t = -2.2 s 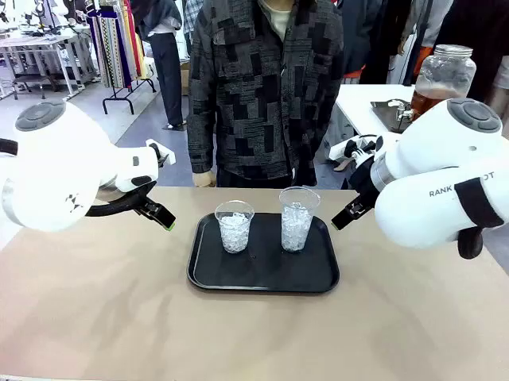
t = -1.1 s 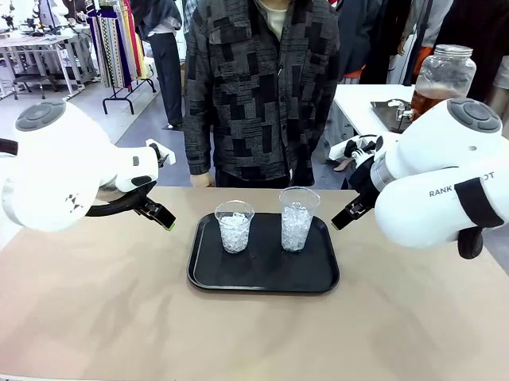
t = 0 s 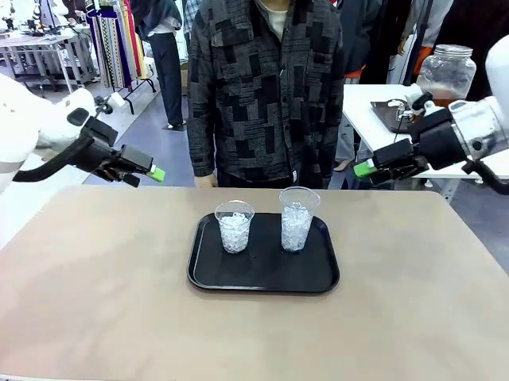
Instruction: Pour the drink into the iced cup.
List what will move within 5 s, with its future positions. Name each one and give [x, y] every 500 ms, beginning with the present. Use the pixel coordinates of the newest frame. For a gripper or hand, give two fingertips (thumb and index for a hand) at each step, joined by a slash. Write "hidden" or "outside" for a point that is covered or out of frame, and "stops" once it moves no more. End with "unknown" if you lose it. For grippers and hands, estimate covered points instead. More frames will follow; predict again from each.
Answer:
hand on the left: [216, 189]/[209, 196] [217, 189]/[211, 196] [220, 188]/[213, 196] [222, 187]/[216, 195] [219, 188]/[214, 196] [221, 189]/[215, 196] [225, 187]/[220, 194] [226, 186]/[221, 193] [228, 186]/[222, 191] [228, 186]/[221, 190] [225, 186]/[217, 189]
hand on the right: outside outside outside outside outside outside outside [330, 159]/[333, 168] [297, 120]/[288, 133] [256, 149]/[237, 163] [254, 178]/[236, 198]
robot's left gripper: [162, 177]/[140, 182] [164, 183]/[148, 194] [163, 185]/[147, 195] [157, 178]/[144, 193] [152, 170]/[147, 194] [151, 170]/[152, 198] stops
robot's right gripper: [372, 182]/[355, 172] [371, 194]/[360, 176] [372, 196]/[360, 178] [372, 191]/[362, 168] [367, 189]/[366, 156] [366, 192]/[368, 158] [367, 187]/[370, 152] stops

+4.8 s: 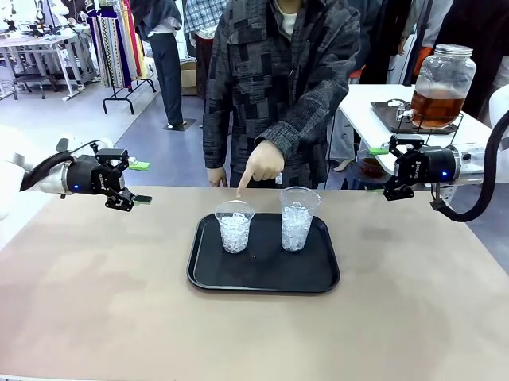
hand on the left: [226, 186]/[218, 190] [223, 186]/[215, 189] [216, 186]/[208, 190] [209, 187]/[202, 192] [205, 188]/[198, 194] [201, 189]/[195, 195] stops
hand on the right: [255, 176]/[238, 196] [251, 181]/[234, 201] [253, 181]/[237, 200] [253, 182]/[237, 200] [253, 183]/[238, 201] [253, 185]/[239, 202] stops
robot's left gripper: [149, 170]/[152, 200] [149, 170]/[152, 200] [147, 174]/[153, 195] [150, 192]/[157, 197] [149, 193]/[156, 197] [155, 207]/[163, 191] [170, 218]/[173, 196] [170, 218]/[172, 196] [180, 223]/[183, 201] [198, 227]/[201, 206] [209, 232]/[211, 211]

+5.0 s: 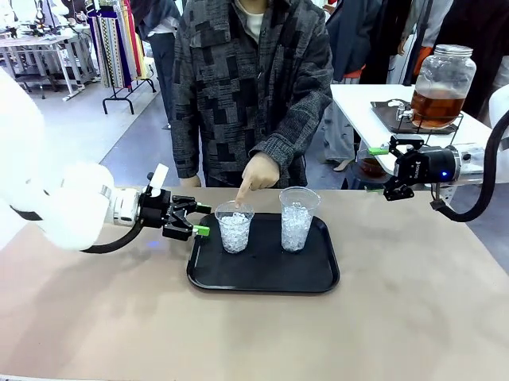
short clear plastic cup with ice: [235, 226] [235, 226] [236, 226] [238, 227] [240, 228] [241, 228] [243, 228] [243, 228] [243, 228] [243, 225] [236, 185]
hand on the left: [200, 188]/[195, 196] [200, 188]/[195, 196] [202, 188]/[196, 196] [203, 188]/[197, 196] [206, 188]/[200, 196] [212, 188]/[206, 195] [223, 185]/[216, 192] [229, 184]/[222, 191] [231, 185]/[225, 191] stops
hand on the right: [251, 187]/[237, 206] [263, 172]/[248, 186] outside outside outside outside outside outside outside outside [328, 186]/[334, 191]
robot's left gripper: [209, 232]/[211, 211] [217, 234]/[220, 213] [222, 235]/[225, 214] [230, 235]/[233, 215] [237, 240]/[240, 220] [241, 239]/[242, 220] [246, 241]/[246, 221] [250, 241]/[250, 225] [250, 240]/[251, 225] [249, 237]/[250, 222] [243, 193]/[242, 180]

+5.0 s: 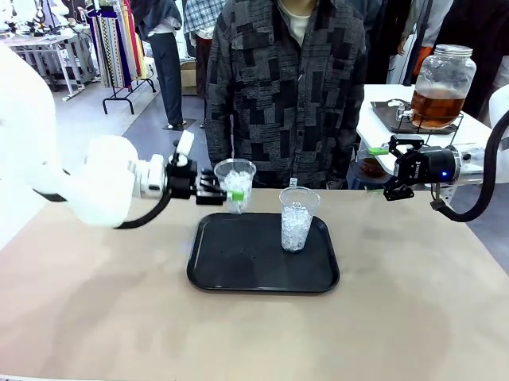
short clear plastic cup with ice: [236, 185] [234, 162] [232, 144] [232, 144] [232, 144] [232, 144] [232, 144] [232, 143] [232, 141] [236, 141] [240, 142]
hand on the right: [328, 186]/[334, 191] [329, 176]/[335, 189] [325, 160]/[331, 181] [294, 128]/[300, 154] [238, 122]/[248, 142] [225, 125]/[227, 138] [223, 126]/[227, 135] [223, 125]/[227, 134] [223, 123]/[227, 132] [227, 123]/[232, 132] [229, 123]/[235, 133]
robot's left gripper: [243, 193]/[242, 180] [239, 150]/[239, 142] [239, 153]/[239, 145] [239, 153]/[239, 145] [239, 153]/[239, 145] [239, 153]/[239, 145] [239, 153]/[239, 145] [239, 152]/[239, 144] [234, 157]/[234, 147] [207, 180]/[210, 166] [176, 203]/[183, 186]

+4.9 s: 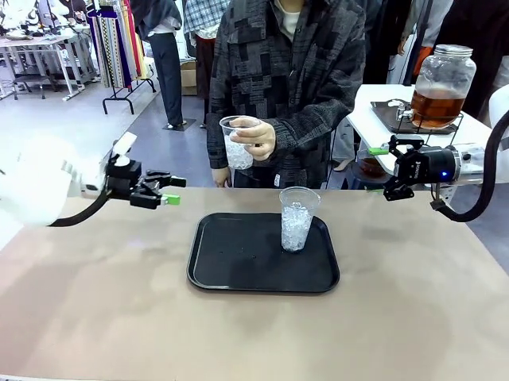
short clear plastic cup with ice: [240, 142] [238, 142] [247, 132] [302, 133] [357, 140] [386, 135] [391, 133] stops
hand on the left: [230, 185]/[223, 189] [228, 185]/[221, 190] [222, 186]/[215, 192] [257, 187]/[251, 194] [334, 152]/[336, 162] [405, 102]/[409, 102] [406, 102]/[411, 98] [413, 104]/[418, 99] stops
hand on the right: [230, 123]/[235, 133] [228, 123]/[233, 133] [238, 113]/[244, 123] [293, 117]/[311, 122] [346, 127]/[369, 127] [375, 129]/[397, 121] [380, 129]/[400, 120] stops
robot's left gripper: [182, 200]/[188, 183] [166, 207]/[174, 189] stops

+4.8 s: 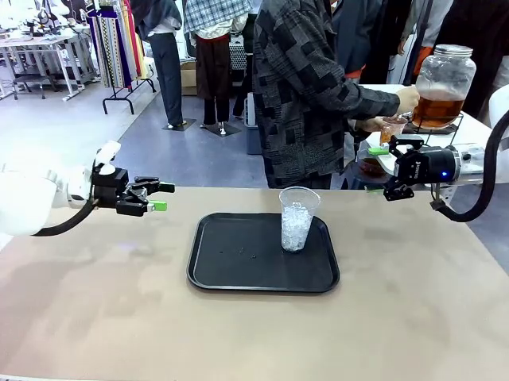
short clear plastic cup with ice: [392, 133] [390, 133] [389, 133] [375, 121] [376, 110] [393, 104] [401, 106] stops
hand on the left: [413, 105]/[418, 100] [410, 104]/[415, 100] [407, 103]/[411, 100] [397, 106]/[401, 108] [378, 122]/[378, 128] [356, 145]/[352, 152] [346, 157]/[341, 164] [334, 176]/[328, 182] [306, 191]/[300, 198] [288, 197]/[281, 204] [275, 193]/[269, 200]
hand on the right: [382, 128]/[402, 120] [380, 127]/[400, 120] [378, 127]/[398, 120] [366, 114]/[385, 108] [369, 103]/[388, 98] [387, 99]/[406, 94] [393, 102]/[412, 97] [382, 93]/[389, 86] outside outside [337, 171]/[340, 175]

